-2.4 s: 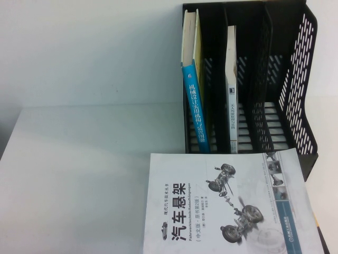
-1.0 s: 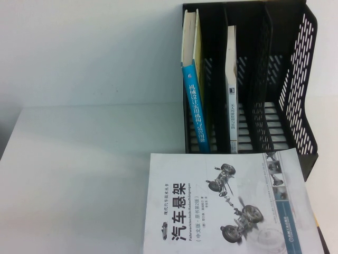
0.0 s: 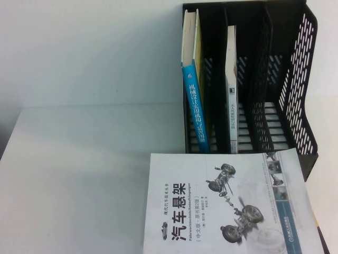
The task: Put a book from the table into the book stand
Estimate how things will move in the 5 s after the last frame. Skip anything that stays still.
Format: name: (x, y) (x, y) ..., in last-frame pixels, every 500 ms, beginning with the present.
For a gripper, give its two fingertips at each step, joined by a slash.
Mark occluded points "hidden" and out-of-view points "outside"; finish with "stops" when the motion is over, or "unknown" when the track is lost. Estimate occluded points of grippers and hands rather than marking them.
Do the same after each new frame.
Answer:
white book with car suspension cover: (228, 204) (228, 204) (228, 204) (228, 204) (227, 204) (220, 204) (208, 202) (195, 201) (192, 201) stops
robot's left gripper: outside (77, 208)/(77, 208) (125, 212)/(125, 212) (116, 194)/(116, 194) (118, 194)/(118, 194) (121, 198)/(121, 198) (117, 208)/(129, 199) (98, 233)/(114, 216) (106, 203)/(116, 183) (133, 218)/(144, 199) (152, 222)/(163, 206)
robot's right gripper: outside outside outside outside (325, 207)/(325, 207) (304, 209)/(304, 209) (277, 204)/(277, 204) (275, 205)/(275, 205) (273, 208)/(273, 208) stops

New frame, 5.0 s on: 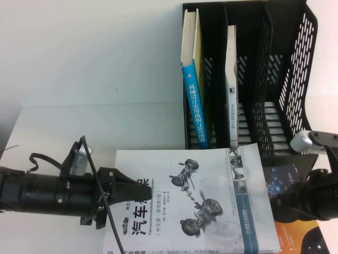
white book with car suspension cover: (190, 201) (191, 196) (176, 158) (194, 75) (221, 45) (250, 53) (263, 66) (273, 74) (271, 70) (260, 63) (268, 74)
robot's left gripper: (152, 222)/(163, 206) (157, 212)/(160, 207) (150, 158)/(153, 154) (145, 76)/(149, 71) outside (247, 28)/(256, 25) (269, 44)/(278, 41) (276, 57)/(284, 54) (281, 49)/(290, 46) (271, 38)/(280, 36) (285, 54)/(295, 52)
robot's right gripper: (273, 207)/(273, 207) (273, 207)/(273, 207) (283, 227)/(283, 227) outside outside outside outside outside outside outside outside

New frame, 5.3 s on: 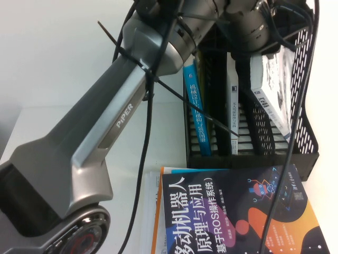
white book with car suspension cover: (273, 80) (278, 75) (288, 52) (302, 17) (295, 15) (284, 49) (285, 54) (287, 52) (276, 72) (273, 89) (276, 92)
robot's left gripper: (283, 59)/(292, 58) (293, 56)/(303, 54) (289, 16)/(299, 13) outside outside (296, 23)/(306, 22) (335, 3)/outside (297, 16)/(308, 13) (284, 42)/(293, 40) (282, 72)/(291, 71) (288, 79)/(296, 78)

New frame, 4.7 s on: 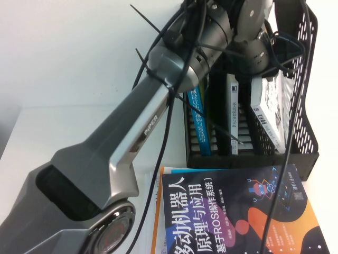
white book with car suspension cover: (274, 95) (278, 90) (296, 86) (303, 85) stops
robot's left gripper: (284, 81)/(292, 80) (295, 62)/(311, 59) (294, 3)/(307, 3) outside outside (113, 74)/(114, 74) (126, 118)/(127, 118) (127, 118)/(127, 118) (116, 118)/(116, 118) (60, 179)/(60, 179) (2, 230)/(2, 230)

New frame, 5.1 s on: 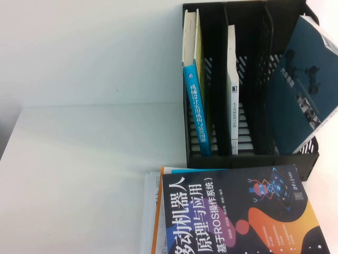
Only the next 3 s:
robot's left gripper: (1, 237)/(1, 237) outside stops

